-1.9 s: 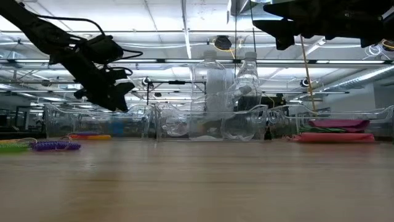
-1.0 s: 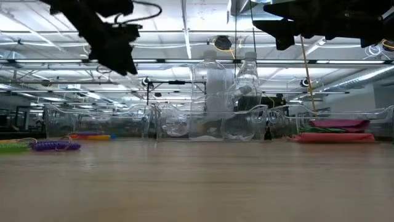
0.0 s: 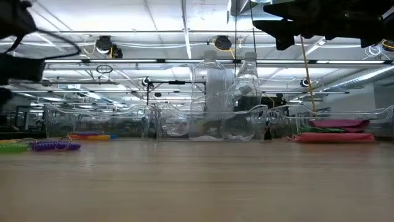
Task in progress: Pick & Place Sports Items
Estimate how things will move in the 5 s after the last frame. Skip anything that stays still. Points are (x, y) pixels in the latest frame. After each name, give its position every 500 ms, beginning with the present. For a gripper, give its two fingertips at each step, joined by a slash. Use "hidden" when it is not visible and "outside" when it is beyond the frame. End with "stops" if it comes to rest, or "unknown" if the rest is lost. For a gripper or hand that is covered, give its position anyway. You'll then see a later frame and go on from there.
yellow coil keychain: (5, 143) (5, 143) (5, 143) (6, 143) (9, 143) (11, 144) (60, 114) (107, 67) (116, 63) (123, 93) (127, 108)
left gripper: (0, 118)/(0, 115) (0, 136)/(3, 133) (0, 141)/(7, 139) (2, 143)/(9, 141) (5, 143)/(10, 141) (7, 143)/(11, 142) (57, 113)/(60, 111) (102, 66)/(105, 64) (112, 63)/(115, 61) (119, 92)/(122, 90) (125, 106)/(128, 105)

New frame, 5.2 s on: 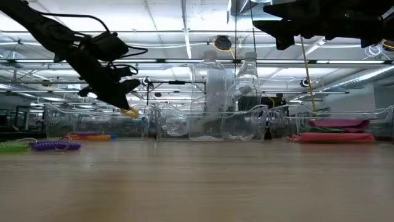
yellow coil keychain: (129, 112) (124, 126) (119, 135) stops
purple coil keychain: (49, 145) (49, 145) (49, 145) (49, 145) (49, 145) (49, 145) (49, 145) (53, 145) (60, 144) (56, 144) (47, 141)
left gripper: (127, 110)/(130, 109) (122, 110)/(131, 110) (120, 97)/(134, 96) (120, 69)/(127, 61) (98, 84)/(100, 65) (76, 112)/(81, 104) (60, 135)/(69, 135) (58, 143)/(69, 141) (64, 144)/(76, 142) (63, 144)/(72, 141) (59, 141)/(66, 139)

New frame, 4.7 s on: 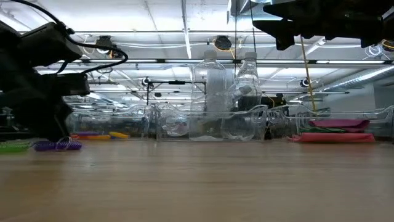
purple coil keychain: (54, 144) (42, 139) (95, 83) (107, 68) (107, 75) (104, 97) (103, 111) (103, 119) (101, 125) (99, 132) (98, 133)
left gripper: (62, 144)/(70, 141) (58, 139)/(63, 138) (104, 82)/(109, 80) (112, 68)/(115, 66) (108, 76)/(111, 74) (103, 98)/(107, 96) (100, 108)/(105, 107) (105, 102)/(111, 100) (123, 84)/(127, 79) (140, 67)/(143, 58) (117, 89)/(126, 83)

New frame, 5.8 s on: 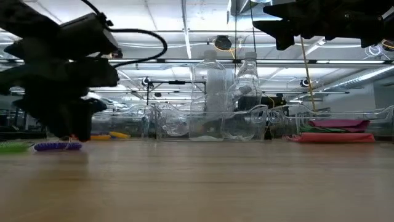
purple coil keychain: (58, 147) (64, 145) (71, 143) (78, 142) (121, 79) (114, 60) (98, 86) (93, 108) (94, 115) (92, 129) (91, 132)
left gripper: (65, 140)/(85, 142) (70, 140)/(86, 140) (75, 140)/(87, 139) (80, 139)/(88, 138) (121, 78)/(125, 74) (111, 62)/(114, 60) (95, 85)/(98, 84) (89, 106)/(93, 105) (89, 112)/(93, 111) (83, 112)/(94, 113) (76, 101)/(93, 98)

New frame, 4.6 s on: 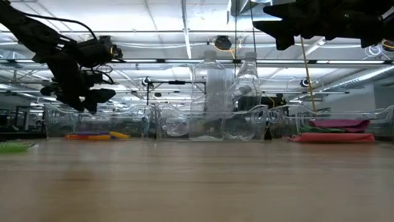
green coil keychain: (9, 148) (9, 148) (9, 148) (9, 148) (9, 148) (11, 148) (19, 148) (22, 146) (82, 103) (111, 61) (117, 71)
left gripper: (81, 112)/(95, 113) (75, 98)/(93, 95) (69, 85)/(91, 76) (47, 86)/(82, 71) (3, 141)/(30, 137) (6, 146)/(26, 143) (17, 146)/(29, 144) (25, 144)/(33, 142) (78, 98)/(86, 96) (109, 60)/(114, 57) (115, 71)/(119, 69)

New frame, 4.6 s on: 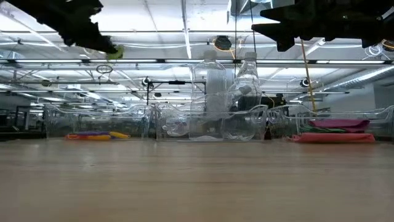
green coil keychain: (114, 53) (118, 76) (122, 98) (124, 107) (125, 109) (126, 118) (127, 128) (127, 137) stops
left gripper: (114, 53)/(118, 51) (116, 75)/(120, 73) (118, 98)/(122, 96) (121, 107)/(125, 105) (122, 108)/(126, 107) (124, 102)/(130, 101) (125, 94)/(135, 93) (120, 82)/(135, 81) (89, 58)/(112, 48) (48, 71)/(68, 60) (8, 125)/(14, 120)

